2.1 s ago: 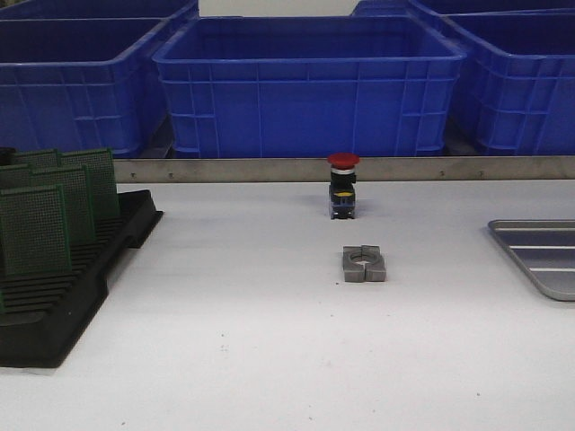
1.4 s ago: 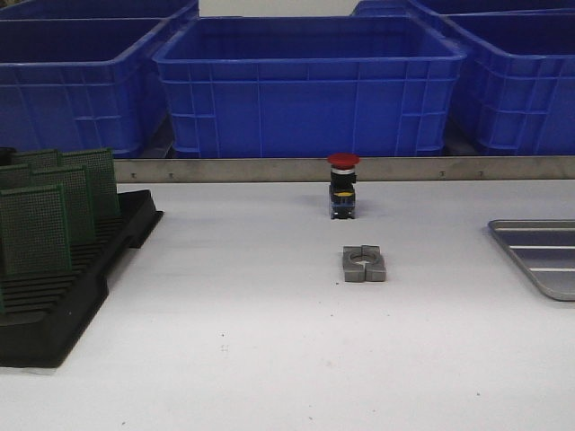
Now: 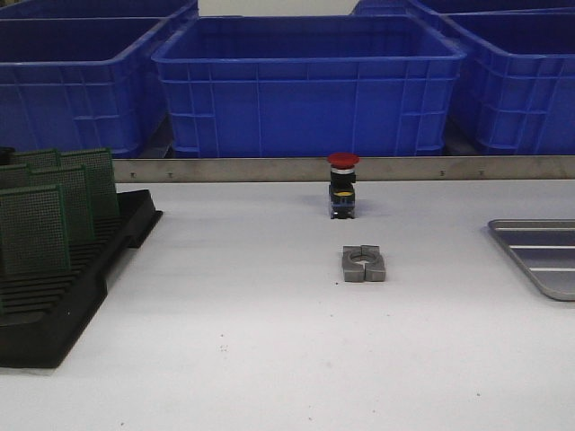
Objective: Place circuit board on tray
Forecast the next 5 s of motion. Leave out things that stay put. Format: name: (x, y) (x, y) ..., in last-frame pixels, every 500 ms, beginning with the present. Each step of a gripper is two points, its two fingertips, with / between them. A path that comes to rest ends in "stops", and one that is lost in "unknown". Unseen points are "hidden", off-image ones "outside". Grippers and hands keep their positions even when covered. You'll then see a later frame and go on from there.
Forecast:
green perforated circuit board: (2, 301) (2, 301) (2, 301) (4, 261) (57, 157) (187, 78) (273, 61) (279, 61) stops
robot's left gripper: outside outside outside outside (37, 158)/(37, 158) (201, 86)/(201, 86) (289, 66)/(289, 66) stops
robot's right gripper: outside outside outside outside outside outside outside outside outside outside (361, 70)/(413, 72)

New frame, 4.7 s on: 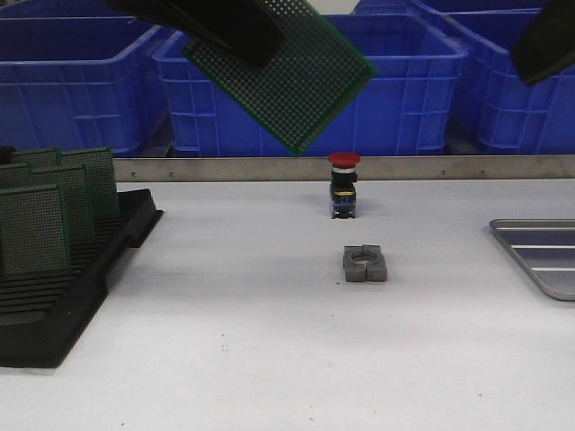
green perforated circuit board: (279, 61) (279, 61) (280, 63) (284, 67) (419, 82) (523, 151) (559, 221) (557, 257) (556, 263) stops
green perforated circuit board: (34, 230) (34, 230) (34, 230) (34, 230) (34, 230) (34, 230) (34, 230) (34, 230) (34, 230) (34, 230) (61, 199)
robot's left gripper: (289, 66)/(289, 66) (289, 66)/(289, 66) (288, 68)/(288, 68) (292, 64)/(290, 62) (259, 57)/(268, 59) (255, 57)/(263, 59) (255, 56)/(263, 58) (243, 69)/(249, 77) (102, 132)/(90, 164) (92, 209)/(81, 240) (70, 254)/(64, 264)
robot's right gripper: (522, 66)/outside (298, 93)/(347, 90) (262, 89)/(268, 89) (264, 90)/(265, 90) (410, 102)/(411, 102) (569, 164)/(571, 164) outside (559, 221)/outside stops

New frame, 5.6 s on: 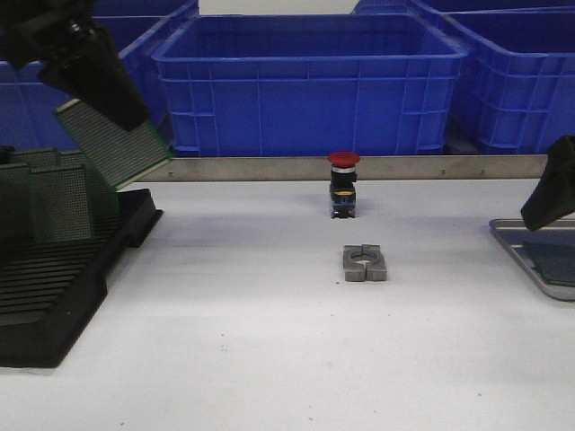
green perforated circuit board: (113, 136) (198, 137) (238, 137) (242, 137) (242, 136) (242, 135) (326, 197) (471, 187) (558, 205) (561, 247) (561, 247)
robot's left gripper: (155, 141)/(155, 142) (258, 130)/(258, 130) (289, 133)/(289, 134) (291, 131)/(291, 131) (292, 130)/(292, 131) (294, 124)/(291, 135) (295, 121)/(293, 134) (295, 121)/(293, 134) (295, 121)/(293, 134) (295, 121)/(293, 134) (236, 86)/(236, 85)
robot's right gripper: (540, 230)/outside (397, 253)/(431, 235) (301, 191)/(333, 179) (244, 160)/(280, 148) (256, 180)/(261, 179) (253, 179)/(254, 178) (331, 241)/(331, 241) (513, 207)/(514, 208) outside (548, 204)/outside outside

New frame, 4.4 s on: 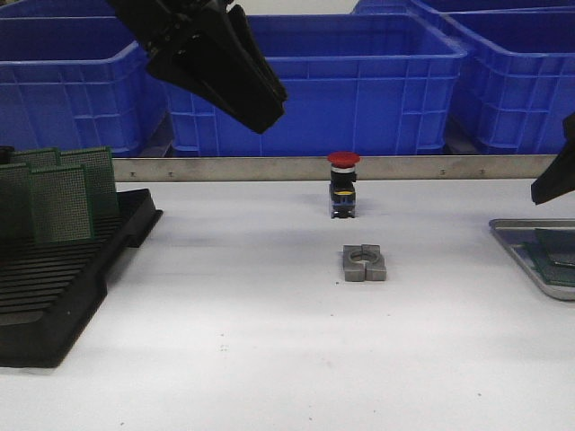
robot's left gripper: (295, 121)/(293, 134) (255, 100)/(255, 100) (147, 57)/(147, 57) outside outside outside outside outside outside outside outside
robot's right gripper: (550, 205)/outside outside (553, 129)/(553, 129) outside outside outside outside outside outside outside outside

